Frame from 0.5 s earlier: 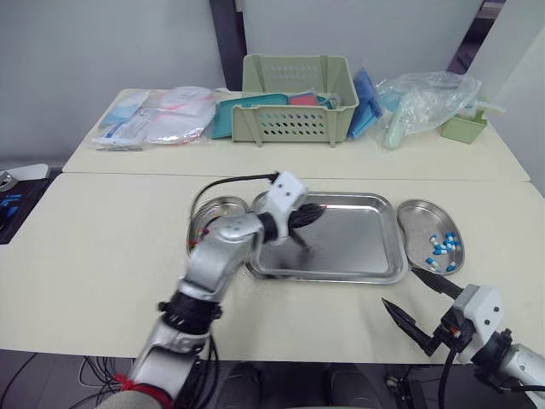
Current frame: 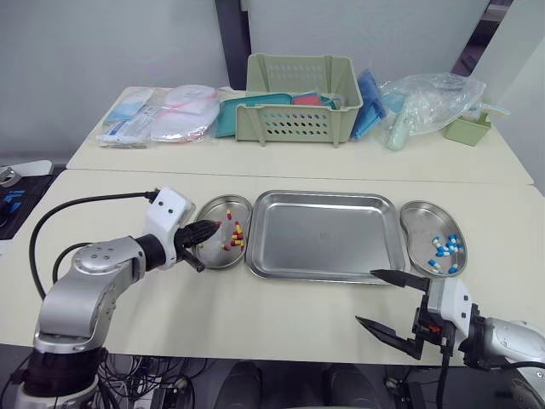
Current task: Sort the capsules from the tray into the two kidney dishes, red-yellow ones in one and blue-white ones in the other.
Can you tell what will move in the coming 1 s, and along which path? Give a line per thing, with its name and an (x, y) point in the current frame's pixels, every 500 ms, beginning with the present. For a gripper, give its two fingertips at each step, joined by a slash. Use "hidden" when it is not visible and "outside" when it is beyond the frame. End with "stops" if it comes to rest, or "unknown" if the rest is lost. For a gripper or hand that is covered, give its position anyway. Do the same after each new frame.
red-yellow capsule: (217, 223) (207, 230) (204, 231)
left gripper: (218, 222)/(220, 225) (200, 222)/(214, 230) (178, 216)/(208, 232)
right gripper: (370, 272)/(355, 316) (360, 268)/(347, 313) (363, 263)/(349, 306)

